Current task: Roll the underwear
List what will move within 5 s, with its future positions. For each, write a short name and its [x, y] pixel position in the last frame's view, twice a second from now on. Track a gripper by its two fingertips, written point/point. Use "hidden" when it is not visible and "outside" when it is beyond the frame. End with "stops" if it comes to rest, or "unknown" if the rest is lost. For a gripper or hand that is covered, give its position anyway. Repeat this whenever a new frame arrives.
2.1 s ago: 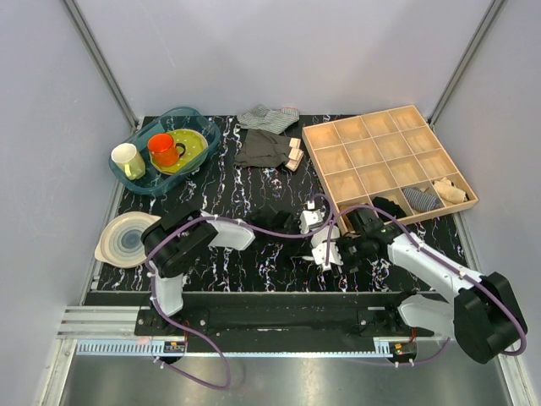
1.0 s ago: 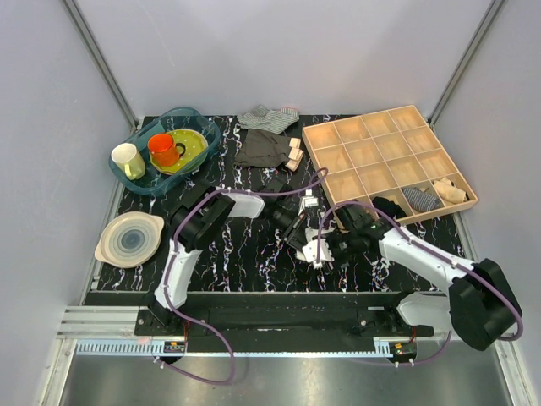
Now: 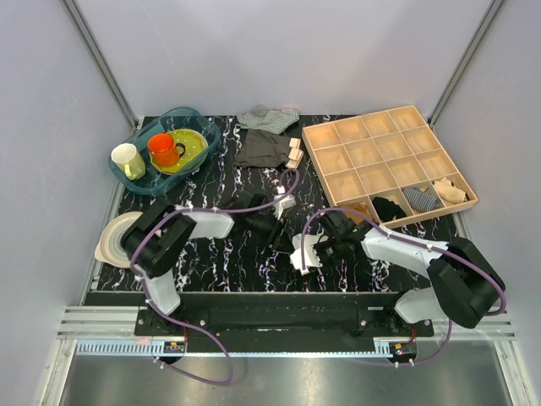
white underwear: [305, 251] [307, 255] [310, 257] [314, 257] [317, 257] [320, 257] [320, 258] [318, 258] [320, 256] [326, 245] [324, 242]
robot's left gripper: [290, 245]/[296, 252] [260, 217]/[275, 230] [290, 242]/[295, 270] [301, 246]/[302, 275] [303, 246]/[304, 264] [305, 243]/[307, 265] [313, 253]/[313, 277] [317, 254]/[316, 277] [320, 261]/[319, 268] [321, 258]/[321, 260] [316, 255]/[317, 257]
robot's right gripper: [316, 264]/[315, 263] [317, 265]/[317, 265] [320, 265]/[319, 265] [321, 265]/[321, 265] [325, 267]/[325, 267] [325, 266]/[325, 266] [325, 268]/[324, 267] [324, 268]/[323, 267] [324, 268]/[323, 267] [331, 249]/[330, 238] [340, 230]/[342, 219]

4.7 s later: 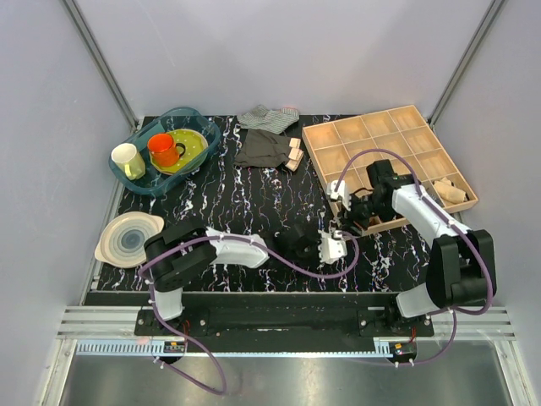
white underwear: [329, 242] [320, 242] [313, 241] [312, 241] [310, 241] [307, 241] [303, 242] [302, 246] [305, 252] [307, 254] [309, 255]
robot's left gripper: [319, 256]/[319, 259] [311, 253]/[312, 255] [305, 251]/[306, 252] [309, 251]/[310, 252] [309, 250]/[310, 251] [309, 250]/[310, 250] [300, 243]/[306, 246] [280, 251]/[285, 261] [288, 249]/[292, 264] [297, 249]/[301, 264] [302, 254]/[304, 264]
robot's right gripper: [338, 235]/[339, 224] [342, 225]/[345, 214] [340, 244]/[339, 221] [330, 271]/[321, 250] [321, 260]/[315, 246] [318, 255]/[314, 244] [311, 246]/[311, 245] [315, 252]/[314, 251] [319, 259]/[318, 259] stops

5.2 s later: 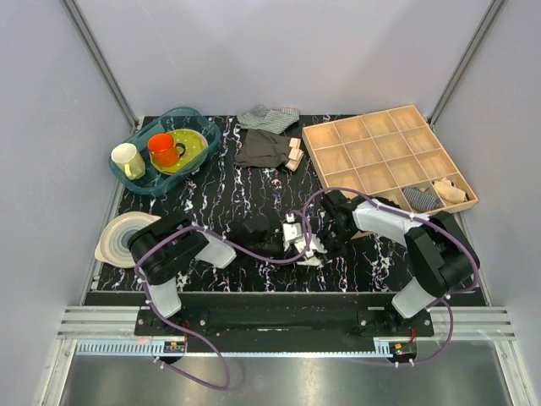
white underwear: [310, 255] [312, 253] [311, 253] [308, 253] [310, 254] [313, 254] [316, 255] [319, 257] [321, 258] stops
robot's left gripper: [306, 258]/[306, 258] [307, 254]/[307, 254] [305, 252]/[305, 252] [306, 252]/[306, 252] [298, 250]/[300, 252] [279, 252]/[282, 259] [301, 262]/[303, 274] [305, 259]/[307, 271] [309, 254]/[311, 267] [308, 255]/[310, 262] [298, 253]/[300, 264]
robot's right gripper: [321, 261]/[321, 261] [324, 262]/[320, 254] [327, 257]/[322, 243] [321, 268]/[313, 253] [314, 256]/[313, 253] [316, 260]/[315, 258] [317, 260]/[316, 258] stops

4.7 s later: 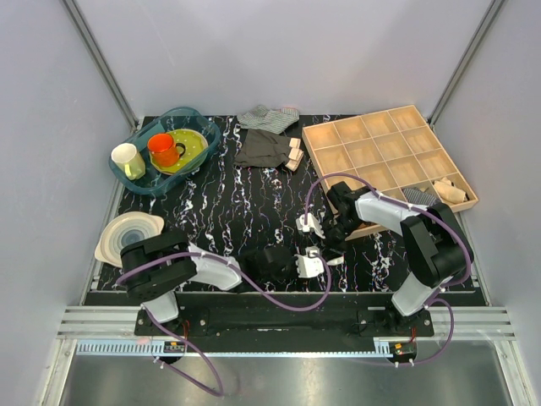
white underwear: [324, 257] [325, 259] [327, 260] [330, 260] [332, 259] [332, 258] [330, 255] [325, 230] [354, 165] [348, 185] [345, 189]
robot's left gripper: [301, 255]/[303, 264] [301, 254]/[303, 266] [313, 254]/[314, 265] [316, 258]/[316, 261] [317, 256]/[318, 259] [318, 255]/[319, 258] [309, 252]/[312, 262] [271, 224]/[280, 238] [232, 207]/[253, 231] [224, 213]/[246, 235] [223, 212]/[245, 234]
robot's right gripper: [322, 262]/[321, 258] [321, 262]/[320, 258] [322, 262]/[320, 258] [323, 262]/[322, 256] [324, 261]/[324, 246] [324, 258]/[325, 248] [324, 255]/[324, 255] [321, 237]/[321, 237] [351, 165]/[351, 165] [345, 189]/[345, 189] [339, 196]/[346, 188]

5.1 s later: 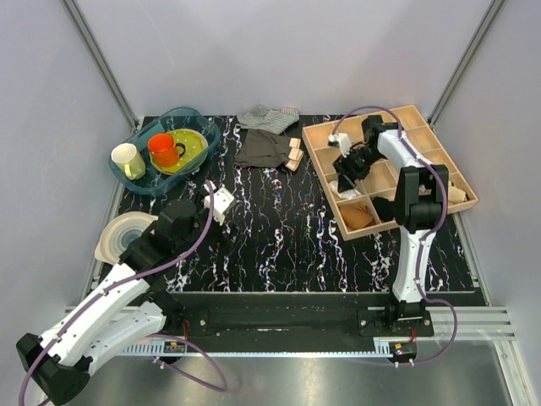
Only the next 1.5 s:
robot's left gripper: [222, 212]/[244, 233] [211, 206]/[237, 221] [180, 175]/[212, 185] [174, 182]/[207, 190]
robot's right gripper: [341, 192]/[348, 182] [350, 158]/[367, 140] [376, 127]/[409, 122] [392, 124]/[429, 122]

